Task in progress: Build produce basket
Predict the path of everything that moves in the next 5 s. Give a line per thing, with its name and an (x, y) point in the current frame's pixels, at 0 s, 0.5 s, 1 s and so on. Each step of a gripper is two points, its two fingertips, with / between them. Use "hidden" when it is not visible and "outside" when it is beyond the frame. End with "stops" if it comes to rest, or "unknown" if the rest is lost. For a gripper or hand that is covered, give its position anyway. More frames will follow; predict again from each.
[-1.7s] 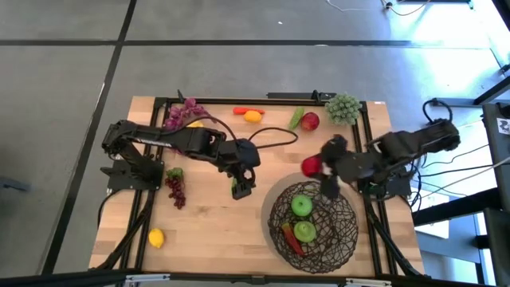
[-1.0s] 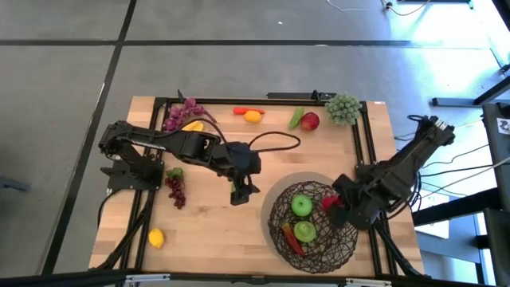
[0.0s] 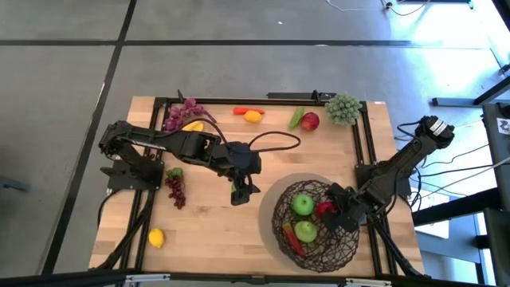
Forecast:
red pomegranate: (324, 210) (322, 212) (320, 214) (319, 214) (318, 214) (318, 214) (317, 210) (315, 210) (312, 210) (311, 210) (311, 218)
black wire basket: (315, 226) (310, 227) (307, 229) stops
green apple: (303, 204) (299, 206) (296, 208) (296, 208) (295, 208) (295, 208) (294, 208) stops
robot's left gripper: (261, 174)/(261, 191) (261, 174)/(261, 191) (261, 174)/(261, 191) (260, 183)/(257, 200) stops
robot's right gripper: (320, 215)/(328, 206) (317, 218)/(325, 209) (315, 218)/(323, 209) (314, 219)/(322, 210) (314, 219)/(322, 211) (314, 219)/(322, 210) (312, 213)/(321, 205) (311, 211)/(320, 204) (307, 211)/(316, 204) stops

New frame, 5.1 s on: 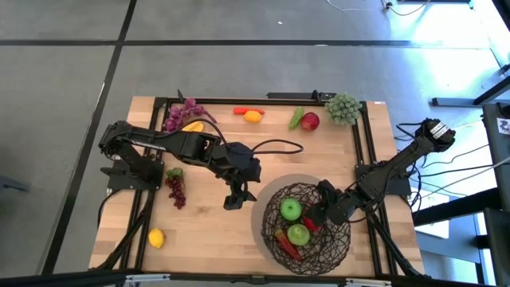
robot's left gripper: (261, 183)/(257, 200) (261, 183)/(257, 200) (261, 183)/(258, 200) (261, 183)/(258, 200) (251, 159)/(257, 173) (231, 155)/(245, 160) (236, 163)/(248, 166) (236, 164)/(249, 167) (239, 168)/(251, 172) stops
robot's right gripper: (304, 215)/(316, 206) (301, 213)/(312, 206) (304, 201)/(316, 188) (301, 196)/(309, 178) (304, 184)/(312, 164) (307, 169)/(315, 151) stops

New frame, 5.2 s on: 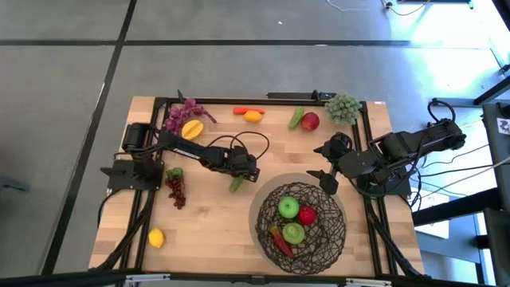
green cucumber: (241, 176) (239, 177) (238, 179) (254, 195) (269, 210) (282, 225) (284, 230) (284, 230) (284, 230) stops
robot's left gripper: (241, 171)/(251, 174) (242, 171)/(247, 173) (244, 175)/(248, 178) (257, 180)/(259, 186) (275, 204)/(272, 211) (288, 224)/(283, 230) (294, 234)/(288, 239) (295, 232)/(290, 237) (294, 229)/(289, 235) (293, 234)/(287, 240) (291, 237)/(284, 242)
robot's right gripper: (307, 172)/(314, 152) (307, 172)/(314, 152) (307, 172)/(314, 152) (310, 180)/(314, 159) (313, 179)/(317, 158) (320, 178)/(322, 157) (320, 177)/(322, 156) (320, 177)/(322, 156) (320, 177)/(322, 156) (320, 177)/(322, 156) (323, 184)/(322, 163)

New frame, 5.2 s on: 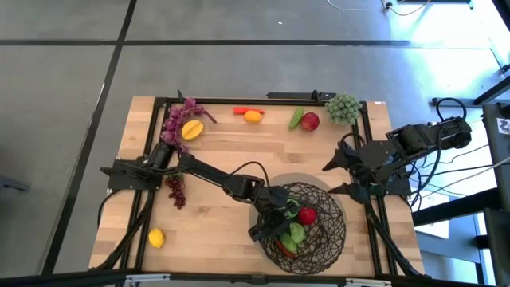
green cucumber: (282, 234) (282, 234) (282, 234) (282, 233) (283, 231) (281, 245) stops
robot's left gripper: (290, 237)/(283, 242) (290, 237)/(283, 242) (290, 237)/(283, 242) (291, 234)/(284, 240) (290, 234)/(283, 240) (293, 232)/(282, 241) (294, 218)/(284, 228) (288, 191)/(283, 205) (274, 157)/(280, 168) (243, 146)/(252, 154) (205, 175)/(218, 178)
robot's right gripper: (328, 194)/(324, 172) (333, 199)/(325, 178) (332, 199)/(325, 178) (332, 199)/(325, 178) (332, 199)/(325, 178) (332, 199)/(325, 178) (332, 199)/(325, 178) (332, 199)/(324, 178) (329, 200)/(322, 179) (324, 201)/(317, 179) (311, 184)/(309, 162)

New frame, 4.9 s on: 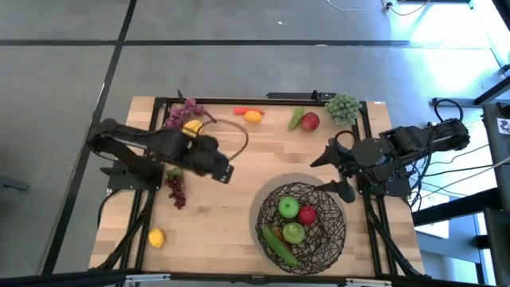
robot's left gripper: (212, 167)/(224, 171) (185, 201)/(199, 201) (165, 219)/(180, 221) (157, 236)/(170, 239) (147, 232)/(159, 238) (149, 236)/(160, 243) (151, 237)/(161, 246) (151, 237)/(160, 245) (171, 235)/(180, 244) (174, 237)/(182, 246) (175, 243)/(182, 253)
robot's right gripper: (313, 188)/(311, 166) (307, 175)/(306, 153) (301, 186)/(293, 163) (294, 179)/(287, 156) (290, 171)/(285, 148) (289, 168)/(285, 146) stops

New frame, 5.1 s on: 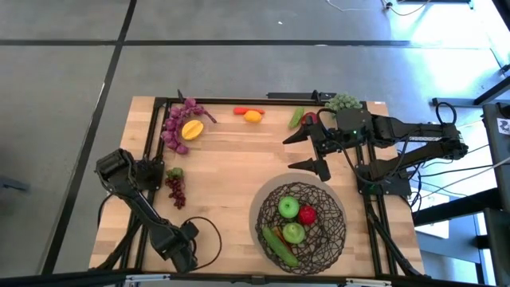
robot's left gripper: (174, 243)/(181, 252) (181, 240)/(187, 248) (173, 247)/(178, 257) (166, 255)/(170, 265) (167, 256)/(171, 266) (164, 260)/(168, 269) (162, 261)/(167, 269) (160, 263)/(166, 271) (159, 261)/(167, 273) (161, 253)/(168, 271) (166, 251)/(171, 269)

